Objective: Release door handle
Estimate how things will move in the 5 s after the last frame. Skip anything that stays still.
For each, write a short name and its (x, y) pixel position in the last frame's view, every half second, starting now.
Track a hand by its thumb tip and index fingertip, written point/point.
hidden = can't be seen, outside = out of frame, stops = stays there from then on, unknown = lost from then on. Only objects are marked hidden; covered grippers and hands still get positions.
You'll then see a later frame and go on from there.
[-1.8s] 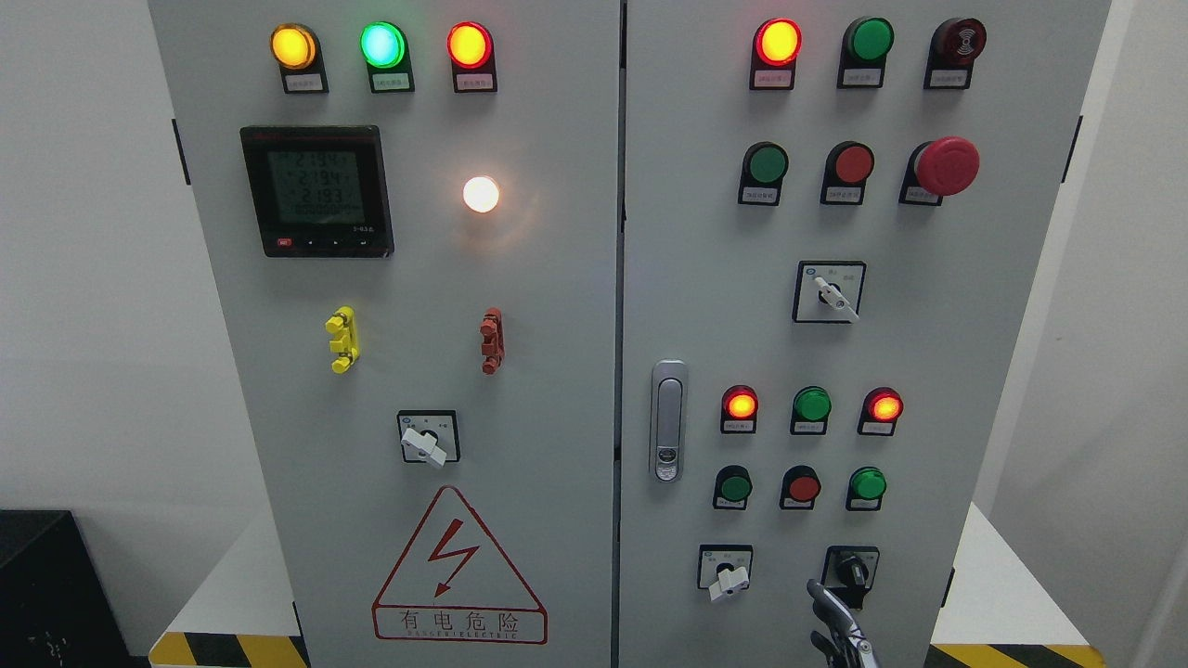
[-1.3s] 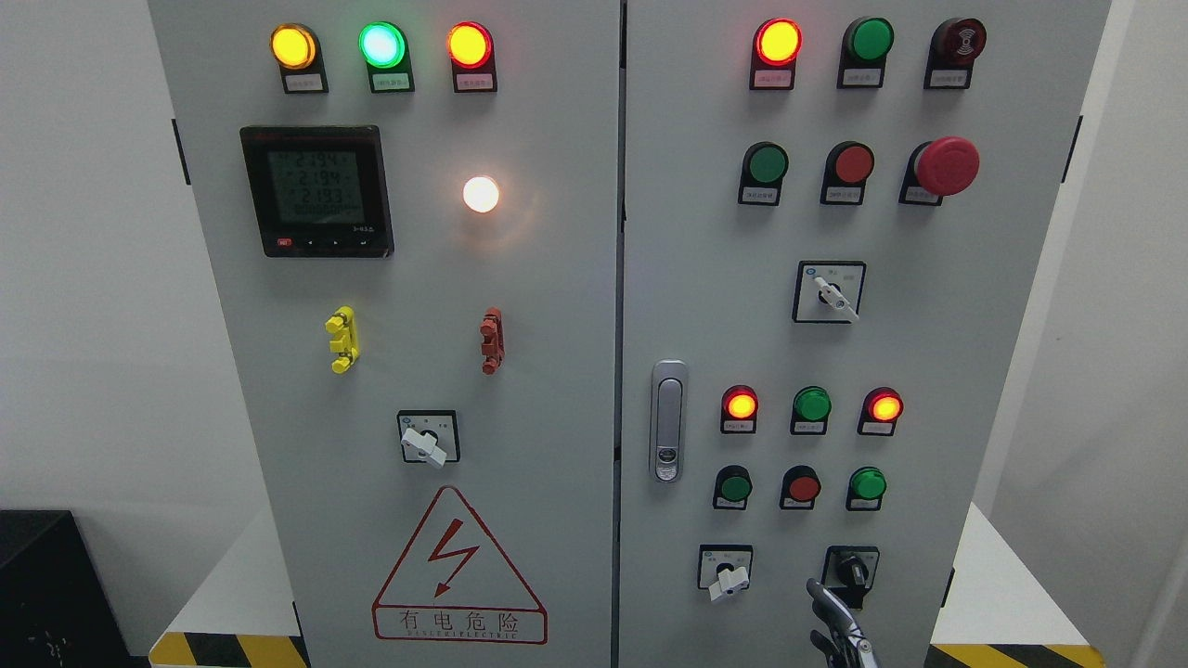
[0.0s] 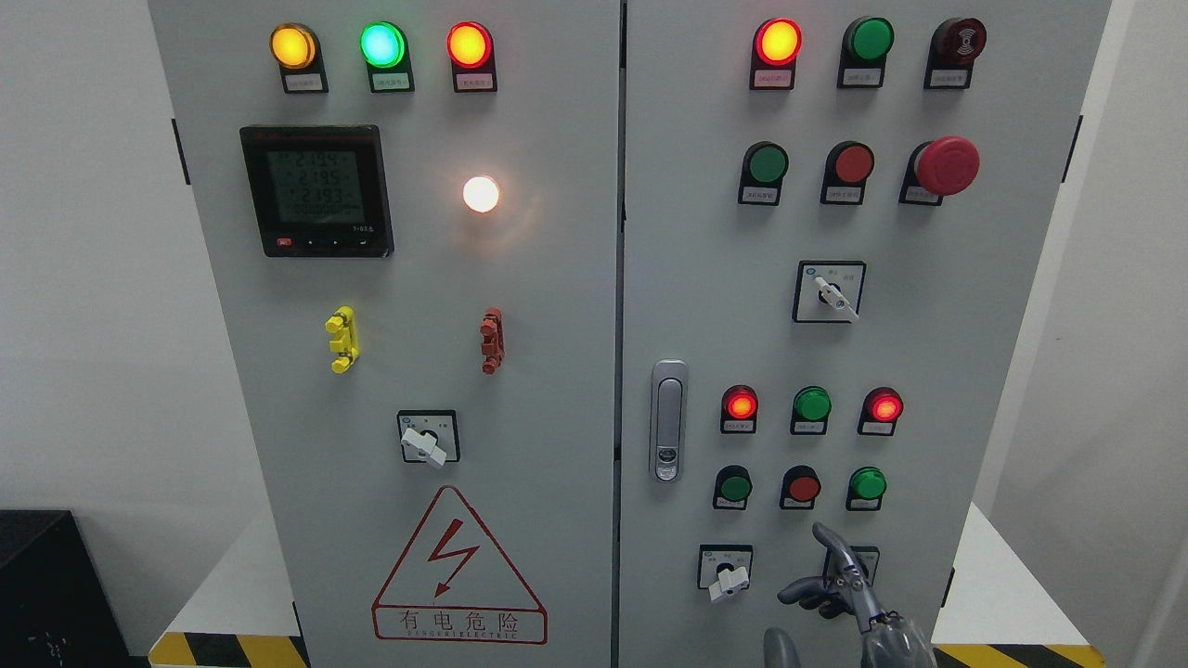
grey five-fingered robot hand: (772, 633)/(817, 527) (722, 613)/(768, 506) (671, 594)/(719, 485) (654, 577)/(700, 471) (644, 561)/(688, 459) (639, 554)/(680, 454) (637, 554)/(674, 453) (635, 553)/(668, 453) stops

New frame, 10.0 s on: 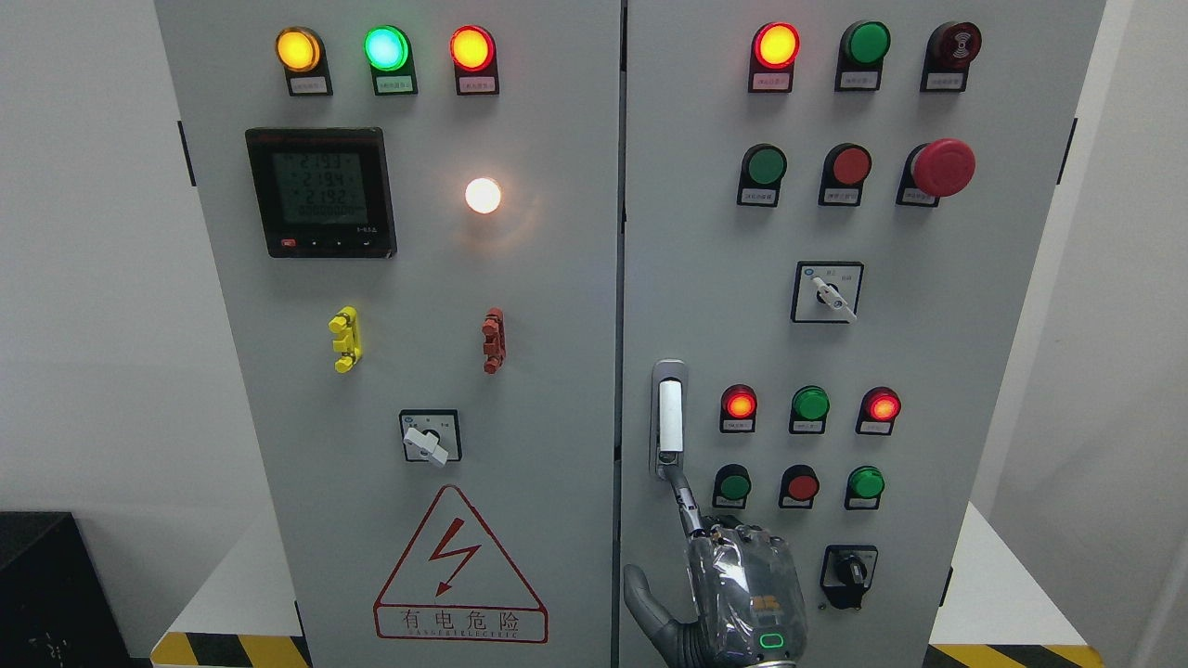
grey five-fingered robot hand: (631, 566)/(668, 468) (630, 567)/(668, 468) (631, 559)/(668, 468) (632, 549)/(677, 460) (632, 544)/(678, 459) (632, 546)/(670, 476) (632, 551)/(675, 510) (632, 552)/(688, 540) (638, 528)/(695, 521) (643, 504)/(702, 501) (643, 480)/(702, 478)

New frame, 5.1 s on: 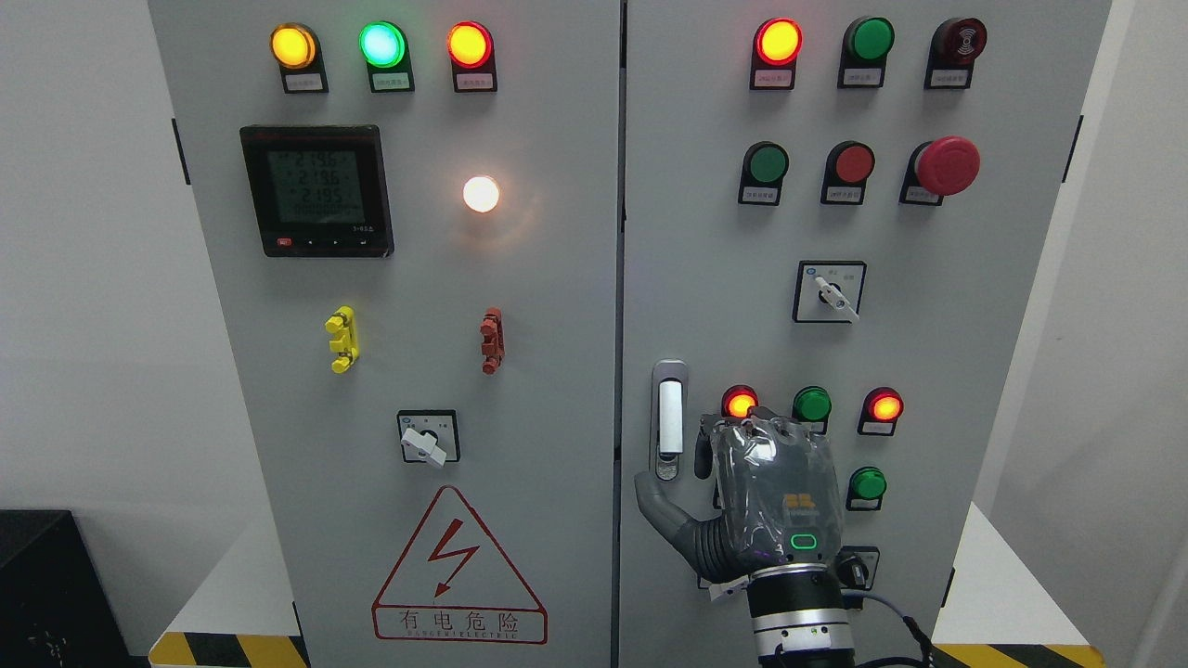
grey five-fingered robot hand: (642, 475)/(702, 473) (644, 464)/(702, 464) (646, 455)/(705, 456) (648, 452)/(706, 454) (651, 450)/(710, 453) (658, 445)/(715, 453) (665, 442)/(720, 453) (672, 442)/(724, 453) (677, 441)/(729, 452) (683, 440)/(734, 451) (690, 439)/(740, 450)

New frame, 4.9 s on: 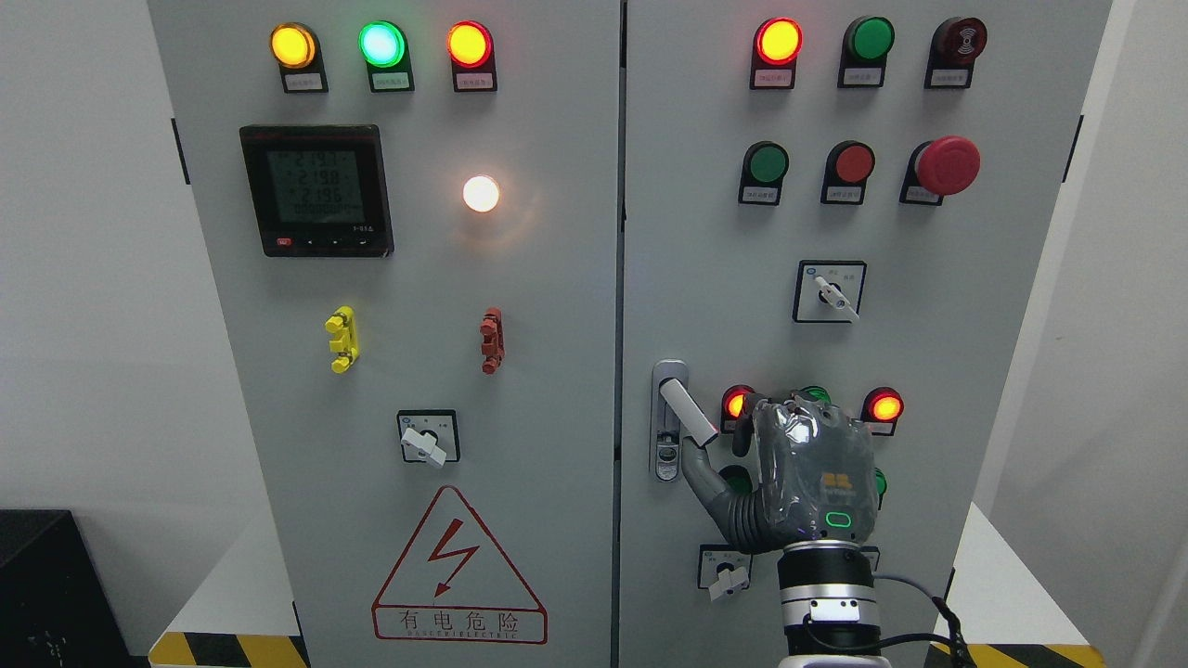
grey five-fingered robot hand: (689, 440)/(739, 451) (694, 438)/(744, 448) (701, 433)/(750, 443) (705, 427)/(754, 438) (705, 422)/(755, 432) (705, 419)/(754, 428) (706, 418)/(755, 429) (708, 422)/(755, 435) (704, 449)/(747, 461) (713, 503)/(752, 498) (770, 535)/(804, 491)

